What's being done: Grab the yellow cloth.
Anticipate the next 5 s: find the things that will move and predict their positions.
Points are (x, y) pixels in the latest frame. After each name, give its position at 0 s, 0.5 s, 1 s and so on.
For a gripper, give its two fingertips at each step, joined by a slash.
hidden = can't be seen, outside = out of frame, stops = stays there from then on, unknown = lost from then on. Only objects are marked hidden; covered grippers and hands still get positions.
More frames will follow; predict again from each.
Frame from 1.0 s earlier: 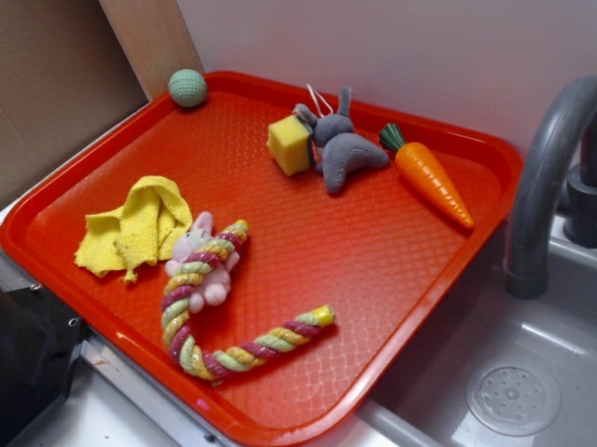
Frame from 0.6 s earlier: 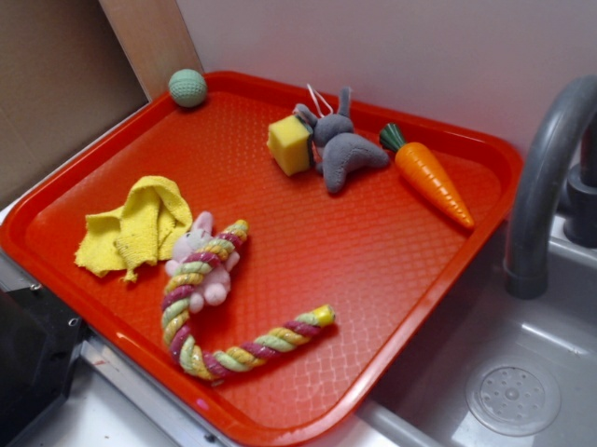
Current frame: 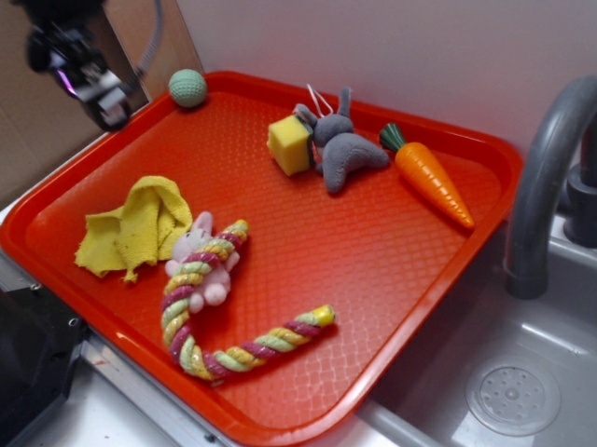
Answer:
yellow cloth: (135, 230) (134, 231) (126, 235) (123, 236) (123, 236) (123, 236) (123, 236) (121, 238) (118, 238) (106, 152) (94, 65)
multicolored twisted rope: (224, 317) (220, 314) (203, 301) (207, 297) (207, 297) (207, 297) (207, 297) (213, 300) (210, 296) stops
pink plush bunny: (201, 264) (199, 262) (188, 256) (205, 263) (205, 263) (205, 263) (205, 263) (209, 264) (208, 255) stops
robot's right gripper: (94, 92)/(124, 117) (160, 171)/(187, 216) (151, 192)/(170, 220) (129, 137)/(137, 150) (97, 32)/(106, 46) (125, 126)/(124, 166) (133, 182)/(125, 231) (162, 210)/(156, 258) (149, 211)/(148, 236) (121, 169)/(122, 185) outside/(111, 6)

